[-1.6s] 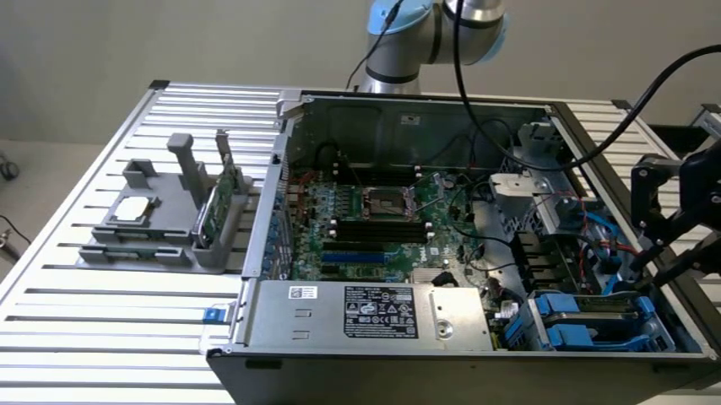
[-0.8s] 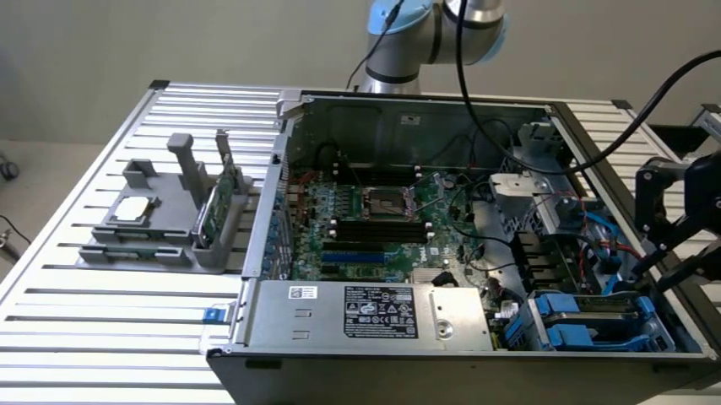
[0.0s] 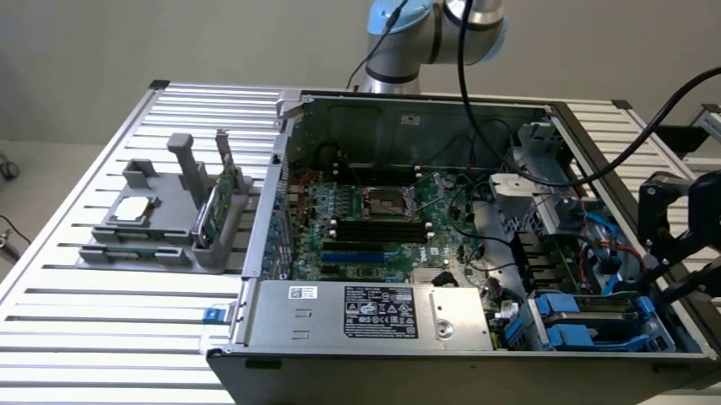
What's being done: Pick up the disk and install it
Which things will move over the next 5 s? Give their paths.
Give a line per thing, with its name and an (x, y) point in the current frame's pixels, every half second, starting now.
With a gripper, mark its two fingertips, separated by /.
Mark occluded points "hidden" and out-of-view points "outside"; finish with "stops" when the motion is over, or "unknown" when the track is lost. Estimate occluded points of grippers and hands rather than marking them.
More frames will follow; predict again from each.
gripper: (669, 305)/(649, 290) (665, 305)/(645, 290) (659, 304)/(640, 289) (654, 305)/(636, 290) (649, 303)/(632, 287) (646, 301)/(629, 286) (643, 301)/(628, 286) (641, 302)/(625, 286) stops

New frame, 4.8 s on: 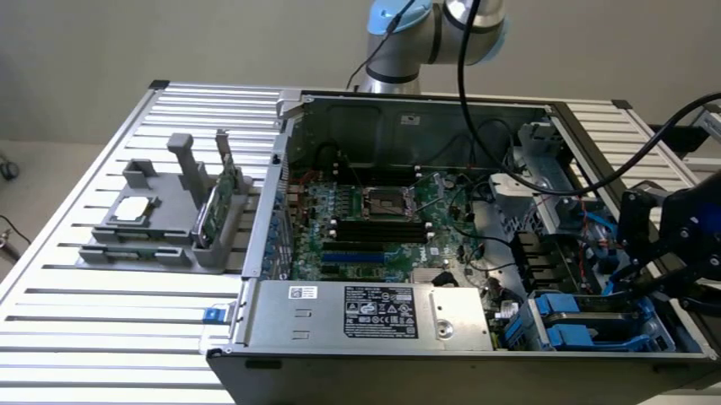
red and black power cable: (621, 254) (619, 253) (616, 252) (614, 251) (612, 250) (609, 249) (607, 249) (605, 250) (605, 252) (608, 255) (610, 255)
gripper: (639, 299)/(624, 283) (634, 294)/(628, 287) (634, 293)/(628, 286) (628, 289)/(622, 282) (621, 285)/(615, 279) (617, 283)/(612, 276) (617, 281)/(612, 275) (614, 283)/(609, 276) (611, 285)/(607, 278) (613, 291)/(608, 285) (616, 296)/(611, 289)

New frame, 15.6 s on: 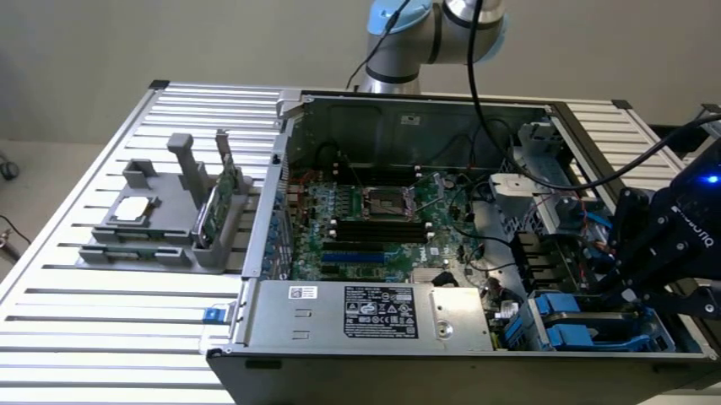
gripper: (612, 307)/(609, 300) (612, 307)/(608, 300) (612, 308)/(608, 301) (613, 308)/(608, 299) (627, 300)/(619, 286) (642, 289)/(633, 273) (648, 280)/(639, 265) (639, 272)/(630, 258) (632, 269)/(623, 255) (624, 272)/(615, 257) (620, 275)/(611, 261)

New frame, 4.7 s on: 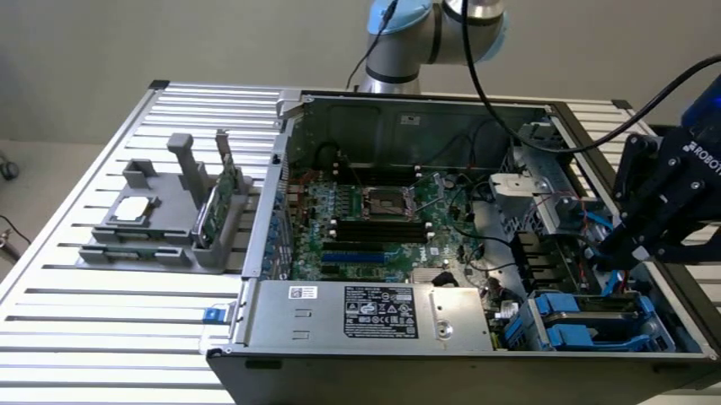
gripper: (622, 273)/(613, 259) (618, 276)/(609, 262) (615, 273)/(607, 259) (613, 269)/(605, 256) (613, 272)/(605, 259) (611, 275)/(602, 262) (609, 274)/(601, 261) stops

